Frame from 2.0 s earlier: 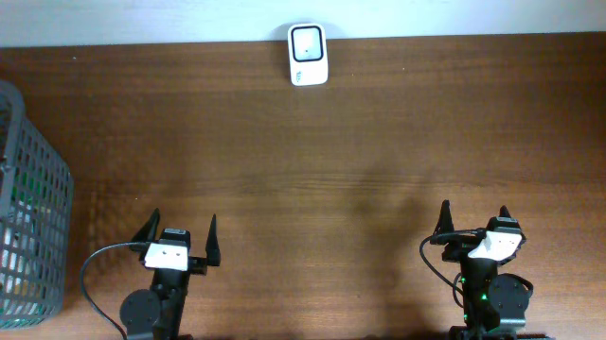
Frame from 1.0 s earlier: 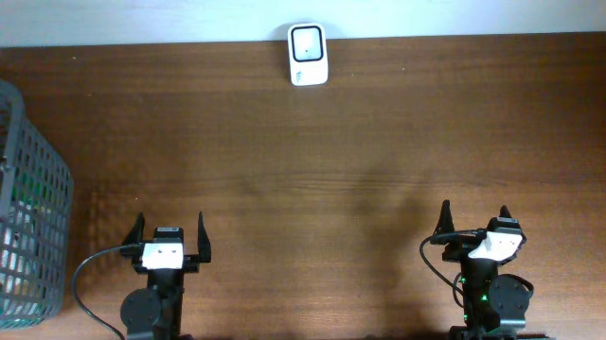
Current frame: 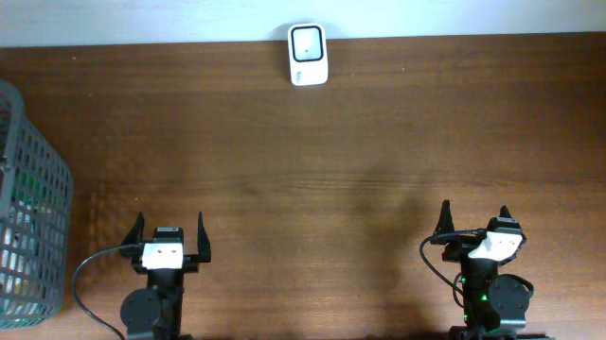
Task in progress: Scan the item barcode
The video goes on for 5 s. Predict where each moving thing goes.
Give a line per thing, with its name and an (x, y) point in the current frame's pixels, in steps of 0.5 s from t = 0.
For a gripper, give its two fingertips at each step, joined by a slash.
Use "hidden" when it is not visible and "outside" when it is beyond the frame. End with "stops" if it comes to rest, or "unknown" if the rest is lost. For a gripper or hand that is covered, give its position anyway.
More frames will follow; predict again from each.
green-lidded jar: hidden hidden hidden hidden hidden hidden (3, 172) (124, 87) (260, 121) (366, 176) (366, 176)
robot's left gripper: (143, 218)/(197, 218) (143, 218)/(197, 217) (139, 217)/(195, 215) (111, 115)/(175, 119) outside (6, 189)/(42, 167) (17, 189)/(40, 170) (22, 35)/(67, 24) (340, 120)/(365, 131) (366, 157)/(389, 171) (132, 53)/(201, 48)

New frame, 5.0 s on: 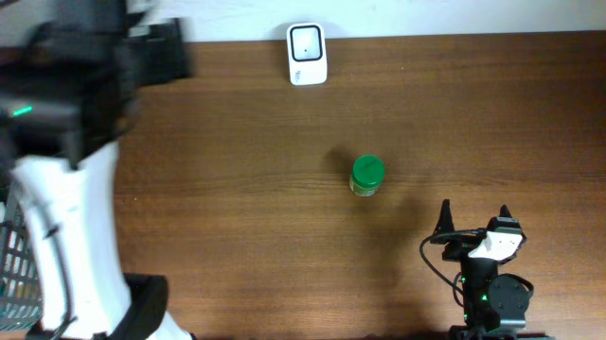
white tube with gold cap: hidden hidden hidden hidden (30, 129) (167, 151) (303, 172) (330, 177) stops
robot's left gripper: (132, 53)/(201, 48) outside outside/(23, 250) (5, 260)/(5, 260) outside (299, 163)/(299, 163) (304, 165)/(322, 166) (132, 63)/(173, 54) outside outside outside

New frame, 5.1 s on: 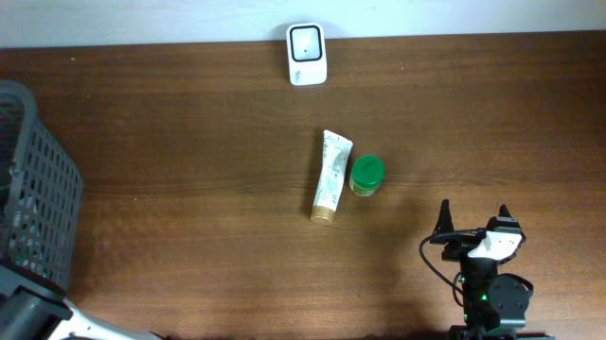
light teal wipes packet: hidden hidden (236, 175) (247, 177) (261, 179) (275, 182) stops
small orange tissue pack: hidden hidden hidden hidden hidden hidden hidden hidden hidden (230, 175) (241, 195)
robot's left gripper: outside outside (215, 141)/(215, 141) (262, 168)/(290, 165) (72, 109)/(115, 90) outside outside outside outside (232, 170)/(232, 170) (233, 144)/(254, 149)

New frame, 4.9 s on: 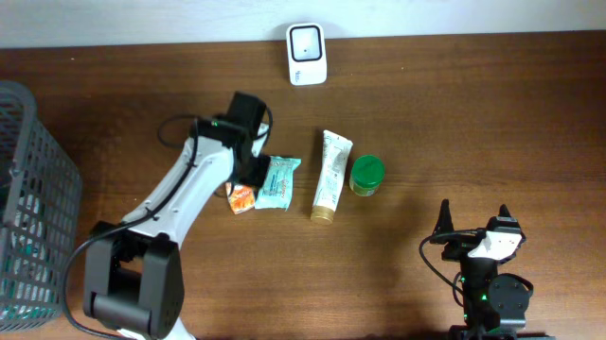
small orange tissue pack: (241, 195) (241, 195) (241, 195) (241, 195) (241, 195) (241, 195) (241, 195) hidden hidden (256, 194) (256, 194)
green and white 3M gloves package: hidden hidden hidden hidden hidden (27, 159) (138, 86) (202, 128) (267, 170) (204, 183) (205, 185)
robot's left gripper: (239, 175)/(257, 179) (9, 132)/(35, 116) outside (7, 245)/(48, 221) (19, 247)/(19, 247) outside (152, 92)/(152, 92) (220, 162)/(220, 162) (279, 156)/(279, 156) (212, 167)/(212, 167) (172, 110)/(223, 105)

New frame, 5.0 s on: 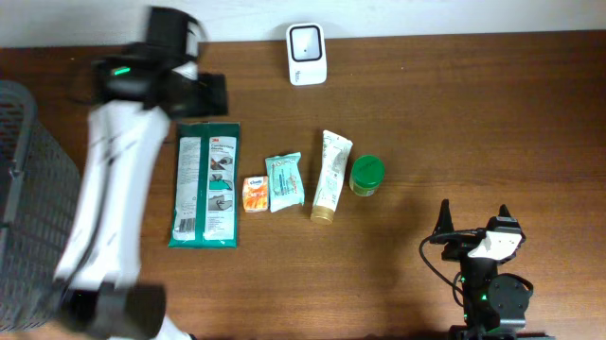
green-lidded jar: (366, 176) (366, 176) (366, 176) (366, 176) (366, 176) (366, 176) (366, 176) (385, 155) (385, 156) (387, 143) (382, 145)
robot's left gripper: (172, 110)/(223, 105) outside/(10, 101) outside/(10, 102) outside/(10, 102) outside/(18, 109) stops
robot's right gripper: (446, 202)/(496, 208) (446, 202)/(496, 208) (446, 202)/(496, 208) (436, 203)/(486, 204) (408, 153)/(452, 153) (347, 168)/(386, 154) (355, 173)/(379, 166) (385, 139)/(398, 155) (369, 152)/(405, 135) (381, 154)/(406, 149) (365, 143)/(396, 146)

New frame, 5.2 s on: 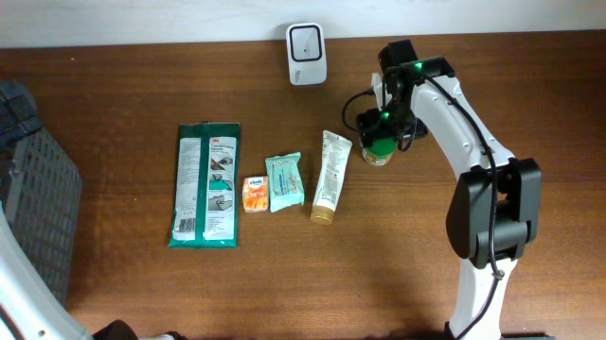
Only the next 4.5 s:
green-lidded jar: (380, 147) (356, 125) (332, 102) (319, 92) hidden hidden hidden (468, 155) stops
robot's right gripper: (364, 143)/(400, 137) (366, 142)/(393, 137) (328, 105)/(342, 105) (301, 60)/(318, 47) (307, 23)/(316, 5) (305, 39)/(316, 22) (422, 126)/(441, 126) (452, 146)/(488, 159) (343, 141)/(369, 144) (321, 163)/(322, 163)

